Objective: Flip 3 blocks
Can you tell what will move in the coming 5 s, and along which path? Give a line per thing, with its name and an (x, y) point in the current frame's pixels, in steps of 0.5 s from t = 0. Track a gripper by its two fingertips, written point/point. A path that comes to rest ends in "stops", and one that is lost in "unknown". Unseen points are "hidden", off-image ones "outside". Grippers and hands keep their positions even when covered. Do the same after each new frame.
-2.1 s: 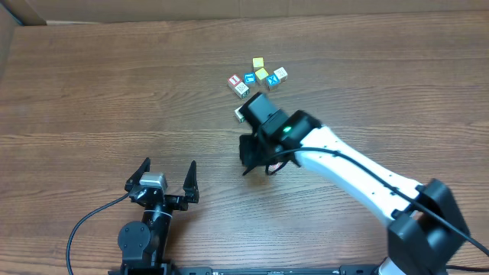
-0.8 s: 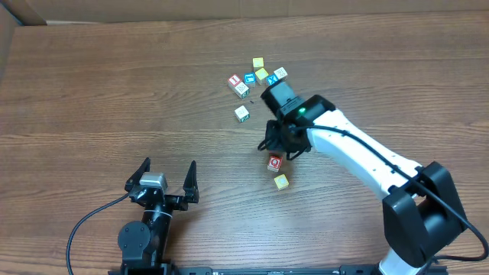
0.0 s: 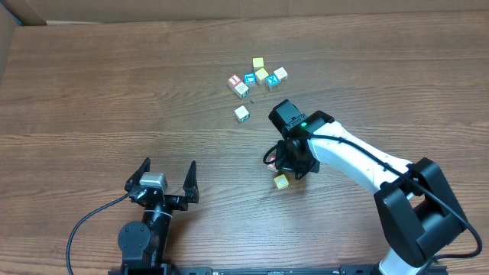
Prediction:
red letter block: (274, 163) hidden hidden hidden hidden (274, 163) (274, 163) (274, 163) (271, 163) (267, 163) (262, 163)
yellow block: (281, 182) hidden hidden hidden hidden (289, 172) hidden hidden hidden (278, 163) (273, 163)
robot's right gripper: (291, 168)/(291, 168) (274, 188)/(274, 188) (275, 191)/(275, 191) (281, 182)/(281, 182) (281, 178)/(281, 178) (296, 171)/(296, 171) (297, 178)/(297, 178) (297, 168)/(297, 168) (292, 165)/(292, 165) (288, 164)/(288, 164) (280, 165)/(280, 165)

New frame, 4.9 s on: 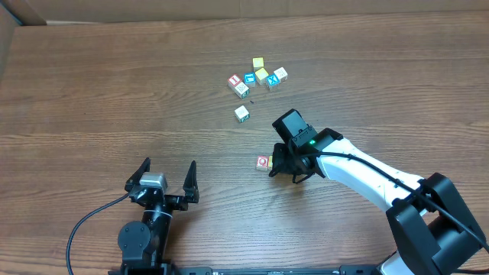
robot's right gripper: (282, 164)/(282, 164) (278, 165)/(279, 165) (280, 168)/(280, 168) (289, 158)/(289, 158) (288, 160)/(288, 160) (284, 162)/(284, 162) (281, 160)/(281, 160) (280, 159)/(280, 159) (276, 131)/(276, 131) (265, 144)/(266, 144) (270, 147)/(272, 147)

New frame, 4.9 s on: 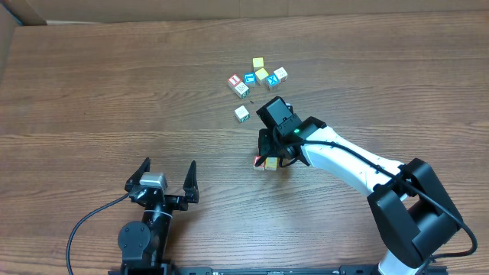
robot's left gripper: (151, 160)/(190, 163) (151, 160)/(190, 163) (151, 160)/(190, 163) (151, 160)/(190, 163) (151, 160)/(190, 163) (151, 160)/(190, 163) (151, 158)/(190, 162) (144, 159)/(185, 162) (135, 125)/(179, 119) (178, 122)/(211, 111) (227, 140)/(227, 140)
robot's right gripper: (270, 145)/(271, 145) (271, 152)/(272, 152) (269, 154)/(270, 154) (283, 130)/(293, 131) (352, 99)/(385, 112) (367, 98)/(399, 114) stops

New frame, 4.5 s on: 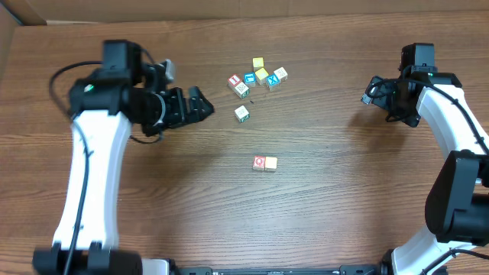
white block with green and red sides: (242, 114) (242, 114) (242, 114) (242, 114) hidden hidden hidden (224, 149) (216, 154) hidden hidden
robot's left gripper: (178, 122)/(211, 111) (227, 140)/(227, 140) (222, 117)/(229, 116) (228, 107)/(251, 105) (232, 113)/(251, 111) (236, 111)/(246, 110) (235, 120)/(239, 120) (224, 136)/(232, 135) (206, 145)/(232, 142) (205, 159)/(227, 155) (212, 157)/(224, 155)

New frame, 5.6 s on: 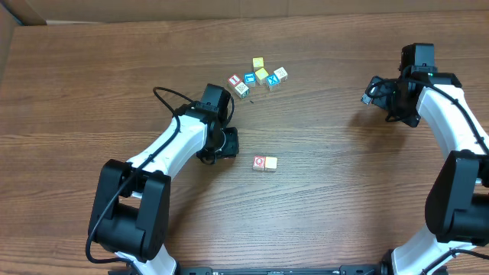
white block with green and red sides: hidden (228, 151) (228, 151) (228, 151) (228, 151) (229, 154) (229, 154) (230, 154) (238, 154) (248, 157) (248, 157)
robot's left gripper: (224, 153)/(233, 152) (214, 140)/(227, 138) (209, 135)/(221, 133) (209, 135)/(221, 133) (211, 143)/(220, 141) (222, 145)/(225, 144) (221, 132)/(221, 132) (216, 153)/(216, 153) (229, 150)/(229, 150) (238, 155)/(238, 155) (239, 124)/(239, 124)

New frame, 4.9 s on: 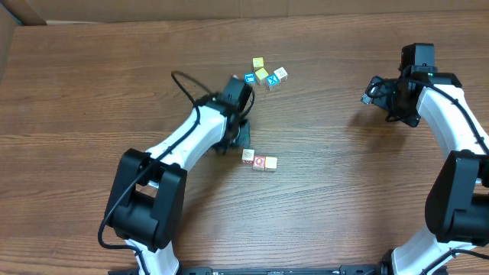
robot's left gripper: (234, 137)/(234, 137) (249, 126)/(249, 126) (249, 138)/(250, 138) (249, 147)/(249, 147) (249, 148)/(249, 148) (248, 150)/(248, 150) (249, 150)/(249, 150) (250, 150)/(250, 150) (242, 141)/(242, 141) (236, 146)/(236, 146) (238, 152)/(238, 152)

